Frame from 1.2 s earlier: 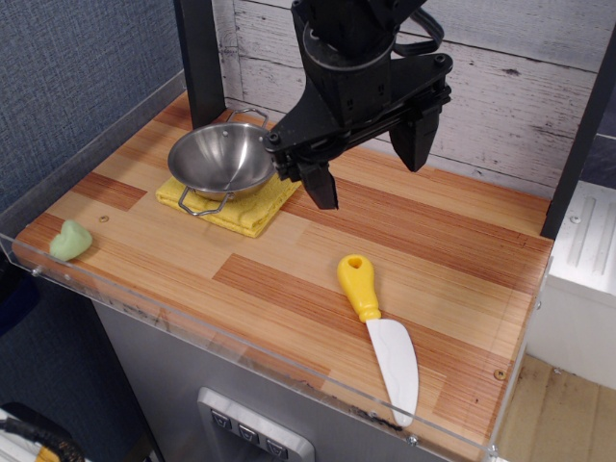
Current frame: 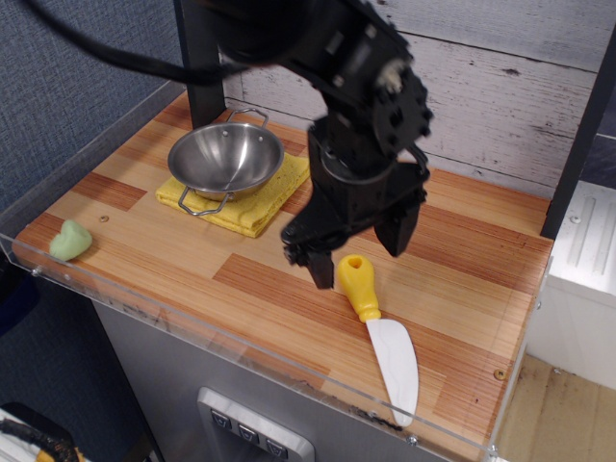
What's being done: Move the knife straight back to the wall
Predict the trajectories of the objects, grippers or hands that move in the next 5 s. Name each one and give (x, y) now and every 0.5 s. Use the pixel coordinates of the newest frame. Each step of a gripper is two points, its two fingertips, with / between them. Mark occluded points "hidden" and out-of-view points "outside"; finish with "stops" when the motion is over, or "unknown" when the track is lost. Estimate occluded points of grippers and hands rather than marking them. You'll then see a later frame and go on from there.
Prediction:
toy knife with yellow handle and white blade: (382, 340) (382, 340) (386, 339) (402, 303) (422, 245) (440, 204) (449, 235) (454, 234) (457, 234) stops
black robot gripper: (324, 287)/(397, 255) (342, 302)/(407, 276) (343, 313)/(394, 295) (355, 282)/(393, 267) (373, 228)/(409, 213) (390, 191)/(424, 175) (403, 218)/(436, 203) (398, 226)/(441, 204) (393, 232)/(444, 206) (398, 208)/(453, 181) (400, 194)/(458, 166)

